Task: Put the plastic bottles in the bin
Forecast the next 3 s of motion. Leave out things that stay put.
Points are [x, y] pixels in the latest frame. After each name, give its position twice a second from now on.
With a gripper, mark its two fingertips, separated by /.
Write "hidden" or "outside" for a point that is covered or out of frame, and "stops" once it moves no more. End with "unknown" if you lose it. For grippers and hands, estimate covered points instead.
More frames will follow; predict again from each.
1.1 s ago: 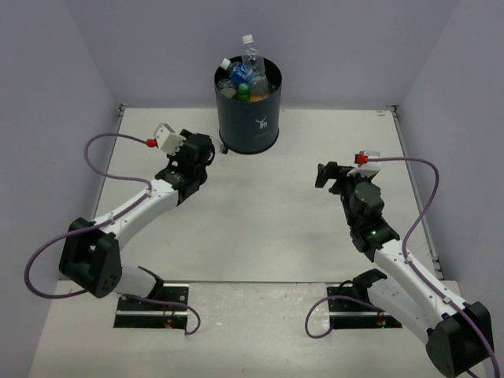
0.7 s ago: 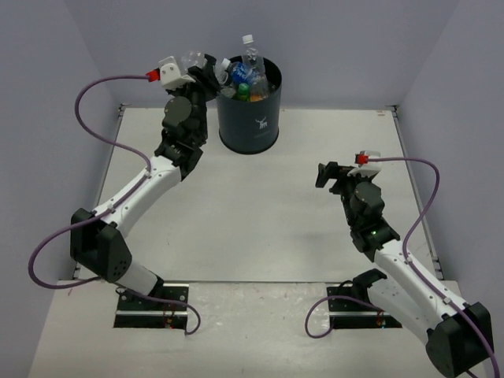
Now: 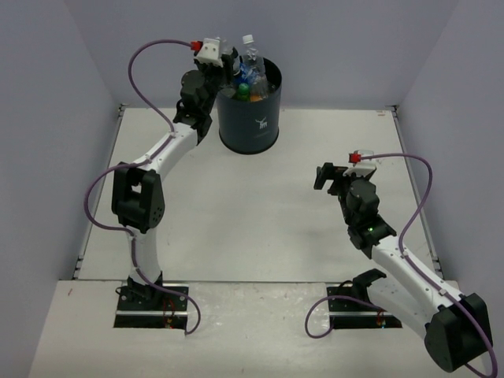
small clear bottle with black cap: [224, 51] [227, 77] [225, 79] stops
robot's left gripper: [219, 52]/[232, 55] [217, 70]/[237, 75] [210, 71]/[238, 77] [198, 42]/[229, 45] [151, 116]/[181, 105] [152, 172]/[179, 160] [146, 174]/[174, 161]

